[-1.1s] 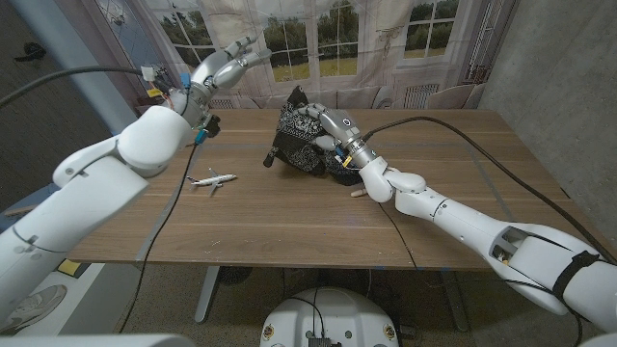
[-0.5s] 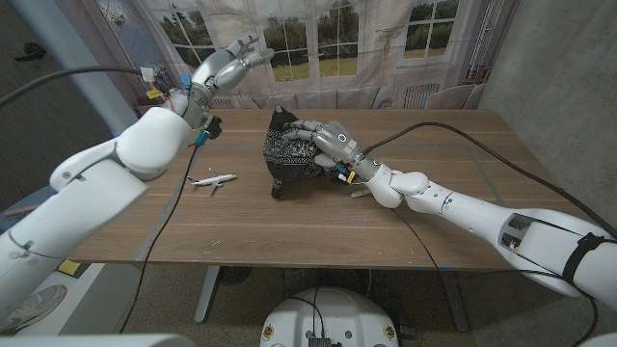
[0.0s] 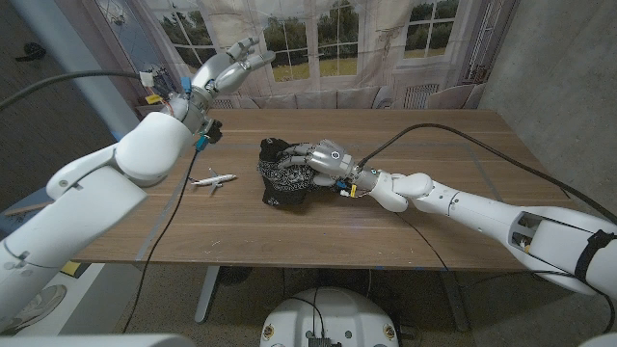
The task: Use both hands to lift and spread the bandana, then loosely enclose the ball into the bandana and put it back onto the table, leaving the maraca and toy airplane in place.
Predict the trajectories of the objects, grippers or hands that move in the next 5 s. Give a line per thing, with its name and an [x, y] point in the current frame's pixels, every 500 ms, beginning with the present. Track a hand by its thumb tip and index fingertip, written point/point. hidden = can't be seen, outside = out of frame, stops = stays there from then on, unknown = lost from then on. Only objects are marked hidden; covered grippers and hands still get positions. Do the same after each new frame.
black patterned bandana: [294, 173] [294, 183] [300, 187] [312, 193] stops
left robot hand: [275, 55]/[258, 40] [276, 55]/[258, 40] [277, 54]/[258, 38] [276, 53]/[258, 37] [275, 53]/[257, 37] [273, 53]/[256, 37] [272, 53]/[256, 37] [274, 53]/[256, 37] [274, 55]/[256, 40] [271, 61]/[254, 48] [265, 70]/[250, 59]
right robot hand: [313, 180]/[279, 166] [310, 193]/[277, 184] [297, 202]/[277, 182] [291, 205]/[280, 181] [290, 194]/[286, 175] [288, 177]/[286, 171] [286, 153]/[279, 156] [287, 141]/[281, 138] [292, 125]/[285, 120] [304, 110]/[298, 103] [319, 99]/[316, 87]

